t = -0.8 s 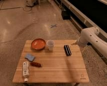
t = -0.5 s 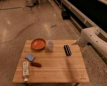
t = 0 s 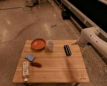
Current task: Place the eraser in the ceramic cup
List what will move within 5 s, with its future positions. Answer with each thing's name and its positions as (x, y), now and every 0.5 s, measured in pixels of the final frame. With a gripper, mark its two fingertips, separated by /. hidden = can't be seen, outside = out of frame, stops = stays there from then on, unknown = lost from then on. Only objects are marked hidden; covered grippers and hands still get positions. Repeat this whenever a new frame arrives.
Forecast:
black and white striped eraser: (68, 50) (68, 50) (68, 50) (68, 50) (68, 50) (68, 50) (68, 50) (68, 50) (68, 50) (67, 50) (66, 47)
robot's right gripper: (81, 51)/(70, 45) (81, 51)/(70, 45) (81, 51)/(70, 45) (81, 51)/(70, 45) (76, 51)/(66, 46) (72, 48)/(62, 45) (71, 47)/(62, 45) (72, 49)/(63, 47) (70, 49)/(62, 48) (66, 49)/(64, 48) (65, 46)/(64, 46)

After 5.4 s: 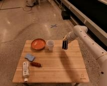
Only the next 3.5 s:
black and white striped eraser: (65, 43) (62, 41) (59, 38) (55, 38) (53, 38) (52, 37) (52, 38) (52, 38)
robot's right gripper: (64, 41)/(63, 41) (61, 38)/(60, 38) (58, 36)/(58, 36) (54, 36)/(54, 36) (52, 37)/(52, 36) (52, 35)/(51, 35) (53, 37)/(49, 35) (55, 39)/(47, 35)

